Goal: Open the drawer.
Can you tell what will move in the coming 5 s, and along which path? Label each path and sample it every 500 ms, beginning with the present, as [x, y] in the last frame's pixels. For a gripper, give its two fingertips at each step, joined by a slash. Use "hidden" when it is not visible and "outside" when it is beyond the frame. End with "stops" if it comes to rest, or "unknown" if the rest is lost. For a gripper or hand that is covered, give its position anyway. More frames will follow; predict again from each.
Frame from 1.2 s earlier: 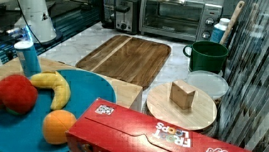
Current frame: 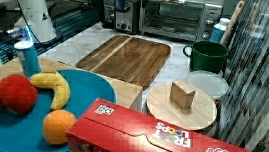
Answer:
wooden drawer with black handle: [70, 92] [70, 92] [70, 92] [70, 92] [70, 92] [70, 92] [70, 92] [70, 92] [71, 91] [83, 81] [93, 72]
black robot gripper: [103, 14]/[122, 11] [99, 25]/[119, 21] [96, 36]/[116, 31] [98, 48]/[117, 42] [104, 62]/[122, 54] [99, 68]/[118, 61] [94, 75]/[113, 68] [90, 80]/[111, 73] [92, 78]/[115, 71] [105, 66]/[123, 60] [115, 56]/[129, 52]

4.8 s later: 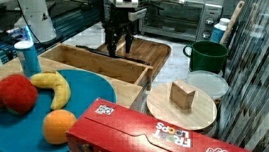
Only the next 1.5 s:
wooden drawer with black handle: [90, 74] [97, 69] [101, 66] [101, 66]
black robot gripper: [112, 58]/[127, 53] [119, 54]/[131, 49] [122, 51]/[134, 46] [122, 50]/[134, 46]

